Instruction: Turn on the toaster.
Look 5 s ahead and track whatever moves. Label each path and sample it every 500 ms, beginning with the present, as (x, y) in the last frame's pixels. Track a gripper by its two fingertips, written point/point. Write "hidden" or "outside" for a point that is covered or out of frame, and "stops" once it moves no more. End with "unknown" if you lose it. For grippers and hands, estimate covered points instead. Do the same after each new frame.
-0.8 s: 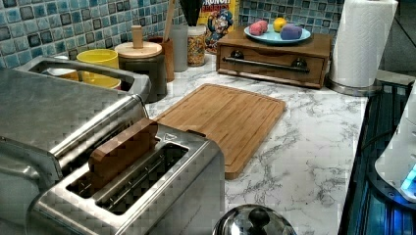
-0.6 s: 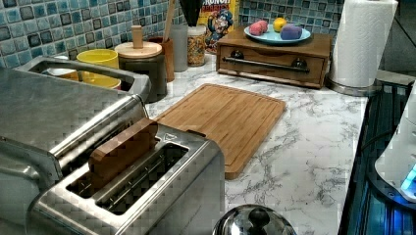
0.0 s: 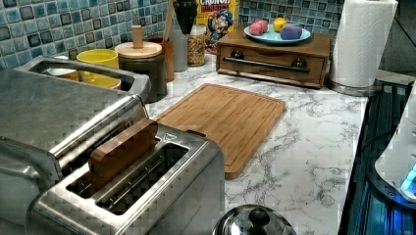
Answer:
brown toy bread slice: (125, 158) (125, 158) (125, 158) (125, 158) (125, 158) (125, 158) (125, 159) (126, 164) (126, 171) (127, 175) (127, 178)
black robot gripper: (186, 34)/(188, 32) (179, 51)/(181, 49) (181, 73)/(183, 71) (198, 102)/(200, 99) (210, 116)/(212, 113) (209, 129)/(212, 126) (208, 143)/(210, 140) (207, 150)/(210, 147) (206, 160)/(208, 156) (209, 168)/(211, 165) (213, 173)/(215, 169)

